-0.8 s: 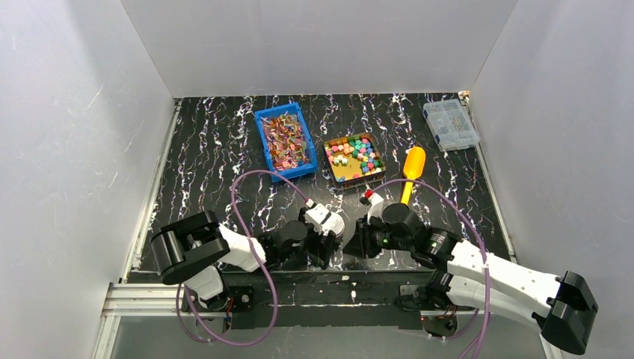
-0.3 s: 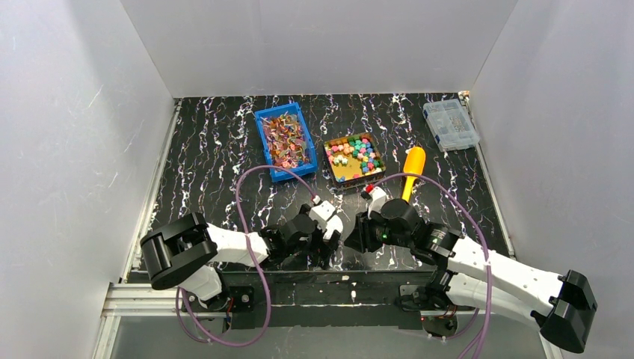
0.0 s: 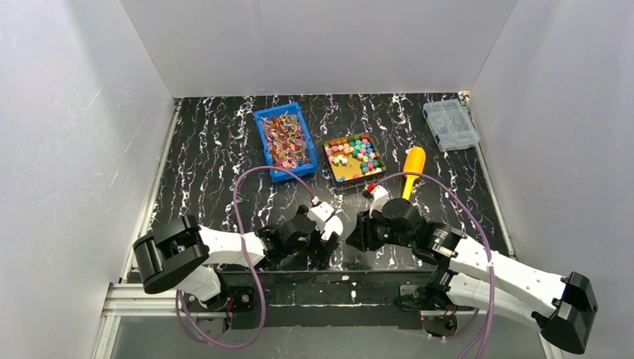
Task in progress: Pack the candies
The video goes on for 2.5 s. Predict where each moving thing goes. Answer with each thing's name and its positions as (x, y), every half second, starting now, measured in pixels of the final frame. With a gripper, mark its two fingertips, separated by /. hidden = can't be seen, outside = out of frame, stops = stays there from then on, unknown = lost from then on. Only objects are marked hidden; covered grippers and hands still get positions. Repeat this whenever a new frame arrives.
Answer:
robot's left gripper: (317, 227)/(335, 246) (305, 236)/(324, 255) (295, 221)/(317, 240) (275, 190)/(301, 202) (243, 182)/(272, 186) (235, 196)/(263, 202)
robot's right gripper: (346, 240)/(353, 236) (346, 236)/(356, 230) (342, 222)/(366, 210) (353, 180)/(380, 172) (389, 172)/(416, 172) (397, 187)/(424, 183)

